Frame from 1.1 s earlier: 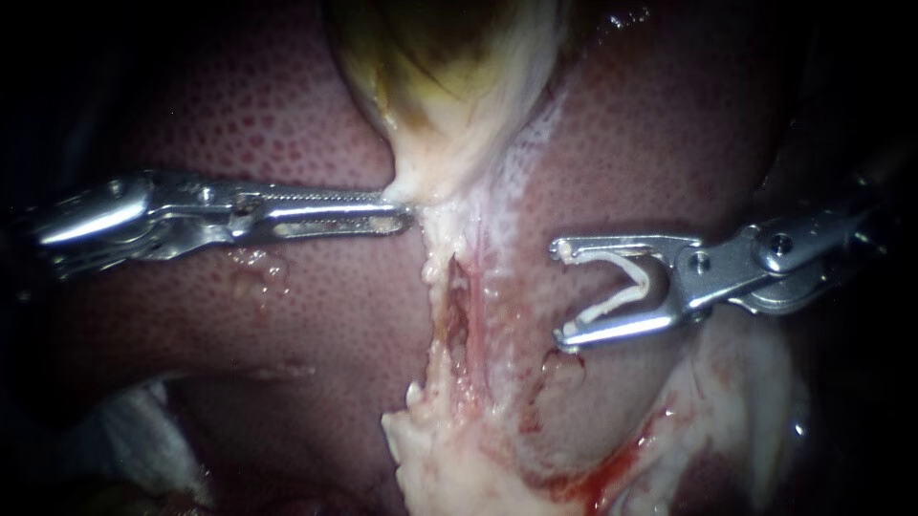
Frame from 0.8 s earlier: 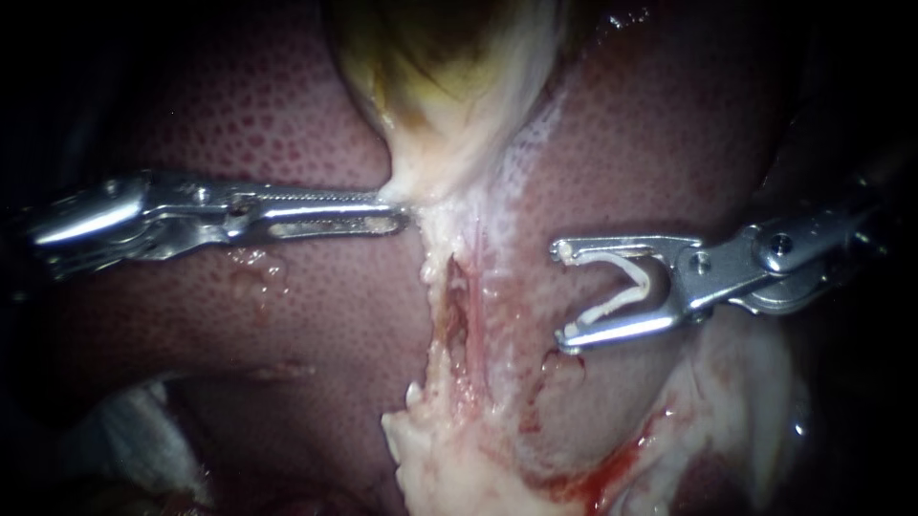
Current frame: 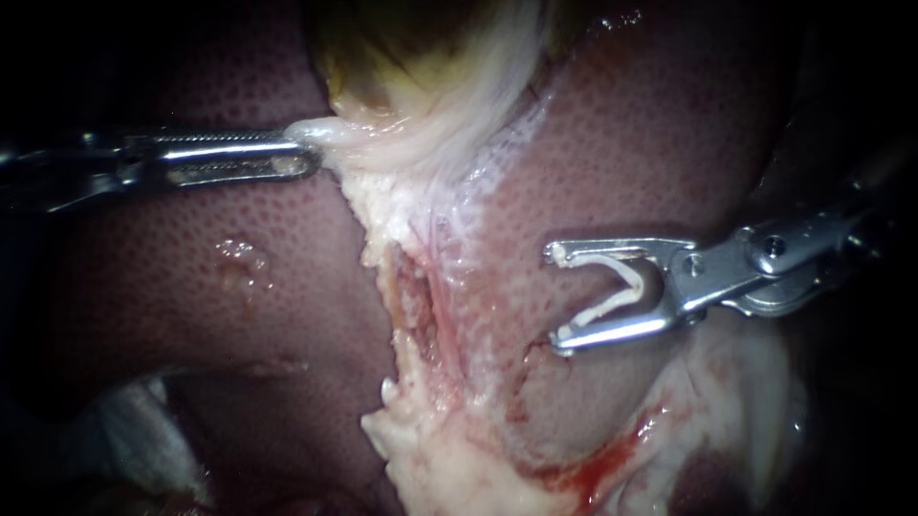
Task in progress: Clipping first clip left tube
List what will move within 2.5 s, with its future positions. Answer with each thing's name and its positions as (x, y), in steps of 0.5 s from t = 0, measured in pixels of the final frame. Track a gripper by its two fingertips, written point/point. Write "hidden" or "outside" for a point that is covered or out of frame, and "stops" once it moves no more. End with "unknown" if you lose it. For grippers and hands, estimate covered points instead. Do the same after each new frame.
white surgical clip: (600, 294) (535, 327) (443, 348) (408, 364) (392, 375) (383, 367)
right gripper: (546, 251)/(554, 344) (485, 288)/(489, 374) (406, 318)/(404, 391) (366, 338)/(373, 411) (349, 360)/(353, 406) (339, 367)/(339, 380)

